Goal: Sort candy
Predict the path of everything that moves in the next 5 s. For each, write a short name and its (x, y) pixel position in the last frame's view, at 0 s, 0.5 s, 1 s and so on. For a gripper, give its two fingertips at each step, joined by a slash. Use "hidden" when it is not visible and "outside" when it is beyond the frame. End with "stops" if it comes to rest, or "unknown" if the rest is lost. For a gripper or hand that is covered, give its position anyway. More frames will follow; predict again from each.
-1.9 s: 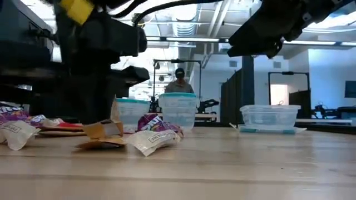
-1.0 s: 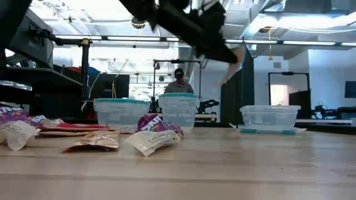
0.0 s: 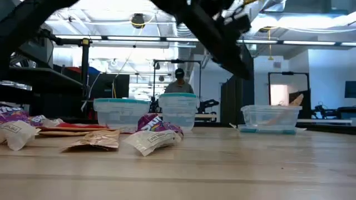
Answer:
small brown candy wrapper: (92, 141) (92, 141) (92, 141) (88, 142) (111, 133) (191, 92) (241, 85) (255, 113) (258, 118) stops
purple Skittles wrapper: (155, 126) (155, 126) (155, 126) (156, 125) (168, 125) (191, 127) (202, 128) stops
white candy packet: (152, 142) (152, 142) (152, 142) (153, 142) (158, 141) (163, 141) stops
left gripper: (248, 80)/(251, 72) (151, 28)/(154, 24) (85, 21)/(89, 18) (68, 33)/(72, 30) (69, 33)/(74, 30) (71, 32)/(75, 30) (72, 32)/(76, 29) (74, 32)/(78, 29) stops
right gripper: outside outside (139, 57)/(148, 68) (86, 118)/(102, 121) (111, 126)/(120, 128) (190, 85)/(195, 86) (223, 59)/(237, 61) (211, 52)/(240, 56) (116, 77)/(121, 79) (82, 123)/(85, 128) (82, 131)/(82, 134)

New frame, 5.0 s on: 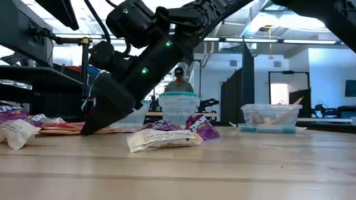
large brown candy wrapper: (77, 131) (82, 115) (99, 84) (165, 30) (213, 55) (244, 77) (275, 100) (275, 114) stops
red candy wrapper: (88, 127) (95, 125) (100, 124) (101, 129) stops
right gripper: (82, 131)/(82, 134) (95, 111)/(97, 114) (116, 77)/(120, 80) (175, 20)/(180, 22) (217, 44)/(221, 45) (241, 69)/(245, 69) (265, 94)/(269, 93) (272, 92)/(282, 91) (284, 92)/(296, 90) (281, 103)/(287, 103) (277, 101)/(280, 102)

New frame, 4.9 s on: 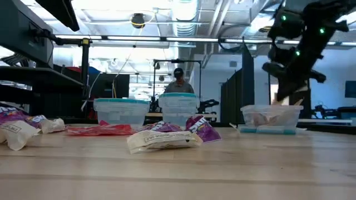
purple Skittles wrapper: (202, 128) (202, 128) (202, 128) (202, 128) (203, 127) (206, 99) (234, 58) (270, 79) (271, 112) stops
purple Skittles wrapper: (162, 128) (162, 128) (162, 128) (162, 128) (162, 128) (162, 128) (162, 128) (162, 128) (162, 128) (165, 127) (173, 125)
left gripper: (75, 32)/(79, 29) (75, 32)/(79, 29) (75, 32)/(79, 29) (76, 31)/(80, 28) (78, 28)/(82, 26) (78, 28)/(82, 26) (79, 27)/(84, 24) stops
right gripper: (277, 101)/(280, 102) (276, 104)/(280, 105) (274, 108)/(280, 108) (255, 86)/(259, 87) (207, 99)/(213, 103) (207, 89)/(215, 91) (234, 55)/(241, 57) (263, 60)/(269, 62) (227, 74)/(234, 78) (189, 102)/(194, 105) (182, 119)/(188, 121)

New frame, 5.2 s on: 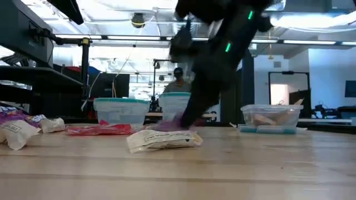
purple Skittles wrapper: (176, 124) (244, 77) (264, 89) (269, 111) stops
purple Skittles wrapper: (11, 117) (11, 117) (11, 117) (11, 117) (11, 117) (20, 119) (39, 122) (53, 124) (56, 127) (79, 102) (117, 57)
left gripper: (79, 25)/(83, 22) (79, 25)/(83, 22) (79, 25)/(84, 22) (75, 26)/(80, 23) (27, 74)/(32, 72) (0, 116)/(6, 112) (8, 119)/(18, 116) (24, 119)/(37, 117) (45, 128)/(53, 126) (76, 103)/(82, 101) (115, 57)/(120, 54)
right gripper: (180, 126)/(185, 128) (246, 77)/(250, 78) (237, 52)/(256, 61) (205, 34)/(224, 52) (173, 56)/(171, 73) (168, 73)/(167, 87) (169, 74)/(168, 87) (170, 76)/(169, 89) (173, 78)/(171, 91) (165, 65)/(164, 76) (151, 42)/(152, 48)

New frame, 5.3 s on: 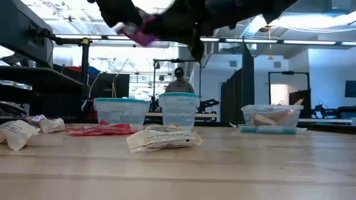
purple Skittles wrapper: (139, 31) (238, 68) (261, 92) (268, 108) stops
purple Skittles wrapper: (36, 122) (36, 122) (36, 122) (36, 122) hidden hidden (114, 36) (162, 21) (206, 42) (250, 64) (266, 90)
white dotted candy packet: (52, 125) (52, 125) (52, 125) (51, 125) (48, 123) (51, 124) (63, 128) stops
left gripper: (138, 29)/(143, 25) (123, 54)/(127, 51) (76, 83)/(83, 80) (32, 112)/(43, 108) (27, 127)/(35, 124) (41, 106)/(46, 104) (101, 26)/(106, 25) (113, 11)/(119, 10) (93, 28)/(99, 27) (73, 46)/(78, 44) (74, 48)/(79, 46)
right gripper: (142, 28)/(145, 32) (236, 69)/(240, 71) (243, 70)/(248, 77) (236, 62)/(240, 76) (237, 52)/(237, 71) (233, 47)/(233, 65) (184, 13)/(186, 21) (177, 15)/(180, 16) (212, 41)/(216, 42) (247, 67)/(251, 68) (259, 83)/(263, 83)

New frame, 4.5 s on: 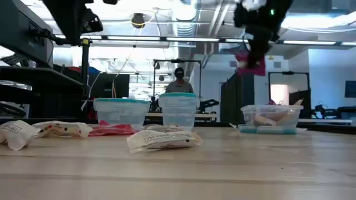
purple Skittles wrapper: (250, 64) (266, 90) (274, 106) stops
tall clear container with teal lid: (179, 112) (179, 112) (179, 112) (179, 112) (179, 112) (179, 112) (181, 111) (188, 110) (198, 108) (198, 108) (201, 108)
left gripper: (73, 46)/(78, 44) (74, 48)/(79, 46) (76, 49)/(81, 46) (79, 47)/(84, 45) (85, 47)/(90, 45) (133, 61)/(136, 59) (162, 88)/(167, 84) (166, 104)/(174, 96) (166, 87)/(171, 84) (203, 82)/(210, 79) (209, 85)/(217, 81)
right gripper: (247, 67)/(251, 68) (259, 83)/(263, 83) (267, 99)/(271, 99) (257, 85)/(263, 86) (234, 39)/(239, 41) (206, 69)/(210, 73) (204, 89)/(208, 93) (210, 107)/(214, 111) (244, 84)/(247, 87) (241, 78)/(241, 84) (235, 108)/(236, 113)

